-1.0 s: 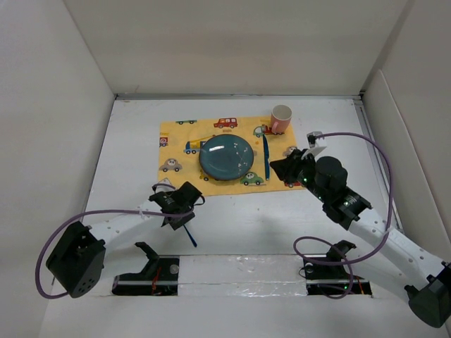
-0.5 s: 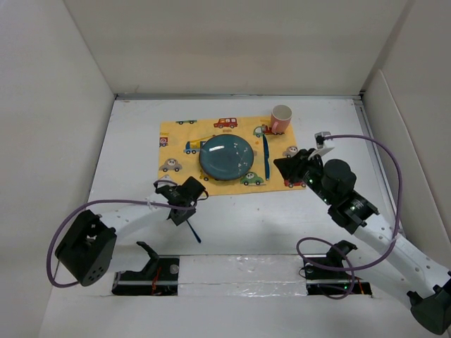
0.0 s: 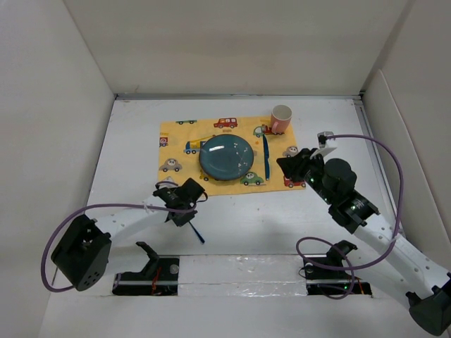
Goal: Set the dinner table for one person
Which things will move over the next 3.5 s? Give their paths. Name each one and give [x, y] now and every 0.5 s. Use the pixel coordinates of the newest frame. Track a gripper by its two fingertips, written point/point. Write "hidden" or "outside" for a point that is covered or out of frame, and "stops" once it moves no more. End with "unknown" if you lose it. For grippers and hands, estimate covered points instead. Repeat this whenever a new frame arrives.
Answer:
blue fork: [188, 221] [198, 167] [188, 160] stops
robot's left gripper: [186, 219]/[188, 218] [196, 160]/[198, 160] [186, 157]/[187, 157] [187, 156]/[189, 156] [187, 158]/[189, 159] [185, 160]/[189, 161] [173, 137]/[196, 136] [132, 157]/[158, 147]
robot's right gripper: [278, 158]/[280, 158] [275, 160]/[278, 159] [276, 159]/[279, 159] [274, 160]/[277, 160] [274, 160]/[276, 160] [274, 160]/[277, 160] [275, 159]/[277, 159] [319, 155]/[326, 156]

